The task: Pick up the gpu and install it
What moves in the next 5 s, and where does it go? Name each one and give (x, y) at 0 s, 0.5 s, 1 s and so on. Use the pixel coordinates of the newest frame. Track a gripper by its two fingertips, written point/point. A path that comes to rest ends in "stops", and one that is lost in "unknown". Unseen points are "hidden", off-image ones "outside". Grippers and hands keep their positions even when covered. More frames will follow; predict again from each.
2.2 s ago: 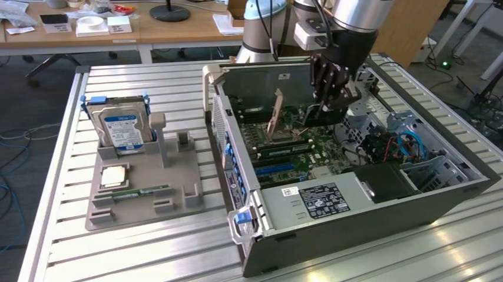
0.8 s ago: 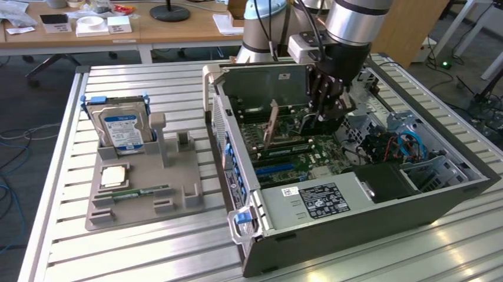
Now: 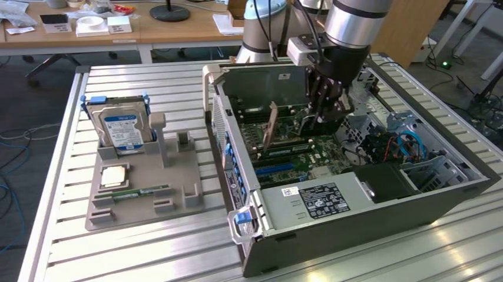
black graphics card with metal bracket: (303, 125) (303, 127) (302, 129) (301, 130) (301, 132) (300, 133) (299, 135) (298, 137) (297, 137) stops
gripper: (311, 122)/(315, 128) (310, 124)/(314, 130) (309, 126)/(313, 131) (309, 126)/(313, 132) (308, 128)/(312, 133) (307, 129)/(311, 135) (306, 131)/(310, 137) (304, 133)/(308, 138) (304, 133)/(307, 139) (302, 133)/(305, 139) (300, 135)/(304, 141)

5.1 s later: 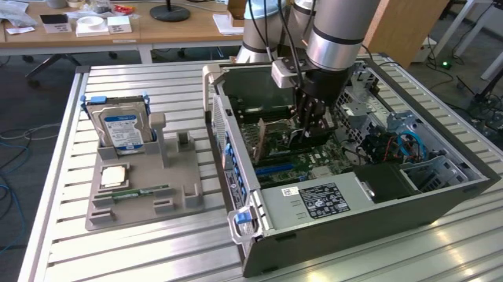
black graphics card with metal bracket: (294, 139) (293, 141) (292, 142) (289, 143) (288, 145) (286, 146) stops
gripper: (300, 135)/(303, 141) (299, 137)/(302, 143) (298, 138)/(301, 144) (296, 139)/(299, 145) (293, 141)/(296, 147) (291, 143)/(294, 149) stops

